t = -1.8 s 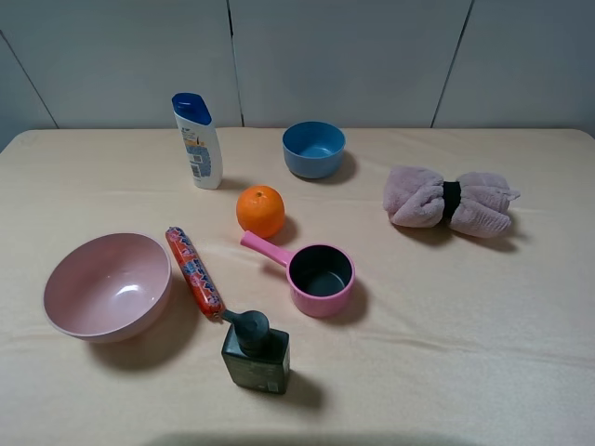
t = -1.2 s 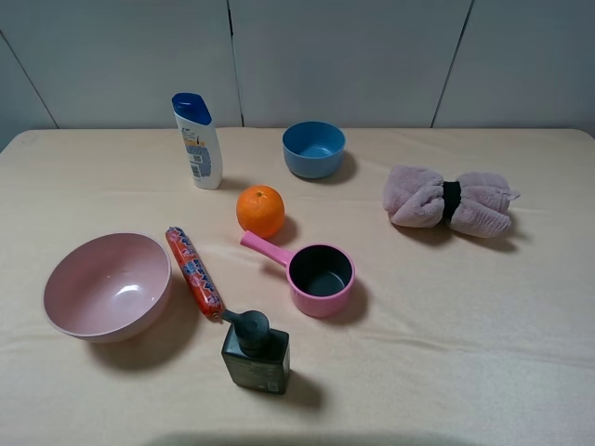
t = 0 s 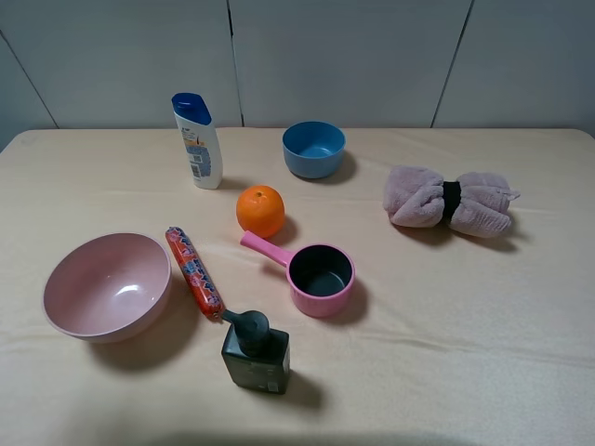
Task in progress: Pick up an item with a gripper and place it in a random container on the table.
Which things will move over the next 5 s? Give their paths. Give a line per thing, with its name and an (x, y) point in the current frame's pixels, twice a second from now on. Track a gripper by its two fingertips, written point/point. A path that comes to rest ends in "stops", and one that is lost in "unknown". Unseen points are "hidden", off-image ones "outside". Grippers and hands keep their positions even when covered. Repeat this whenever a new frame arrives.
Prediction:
orange: (260, 211) (260, 211) (260, 211) (260, 211) (260, 211) (260, 211) (260, 211) (260, 211) (260, 212) (261, 208) (262, 199)
black gripper: outside outside (81, 145)/(154, 165) (132, 151)/(200, 175) (193, 160)/(254, 188) (216, 179)/(273, 211) (225, 193)/(279, 224) (233, 203)/(284, 234) (239, 208)/(283, 238) (242, 204)/(281, 232) (243, 194)/(282, 222)

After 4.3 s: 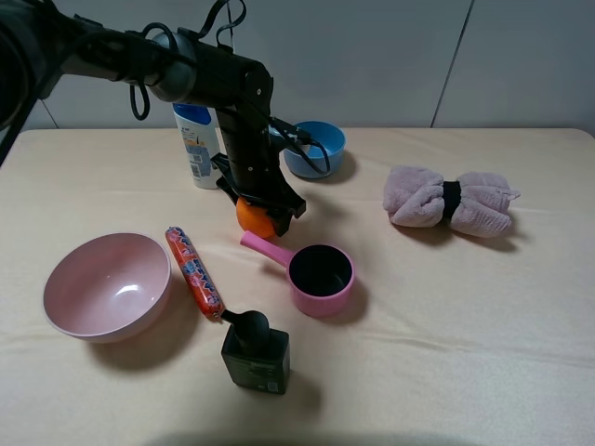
orange: (260, 213) (261, 203) (262, 193) (267, 173) (276, 140) (297, 132) (322, 159) (317, 200) (313, 241) (314, 257) (318, 257)
black gripper: (242, 208)/(280, 236) (242, 198)/(282, 226) (243, 189)/(283, 216) (247, 168)/(290, 196) (255, 135)/(302, 164) (274, 126)/(327, 156) (298, 151)/(351, 185) (296, 191)/(344, 229) (293, 232)/(338, 273) (294, 248)/(338, 289) (298, 248)/(343, 287)

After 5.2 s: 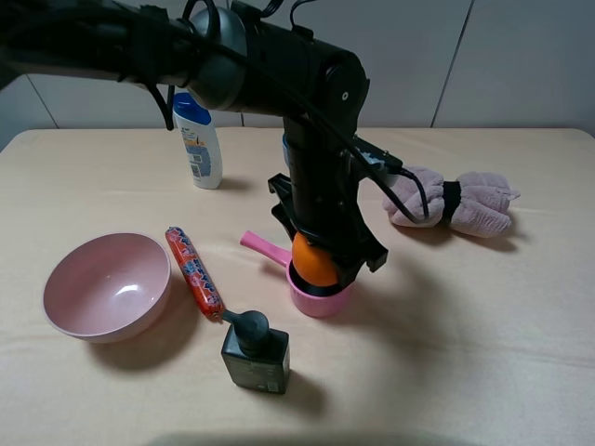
orange: (319, 258) (319, 266) (320, 271) stops
black gripper: (298, 249)/(344, 287) (293, 244)/(348, 289) (289, 241)/(350, 290) (289, 235)/(350, 286) (278, 213)/(343, 268) (265, 171)/(341, 228) (202, 162)/(274, 231) (121, 170)/(182, 253) (39, 178)/(89, 275) outside outside

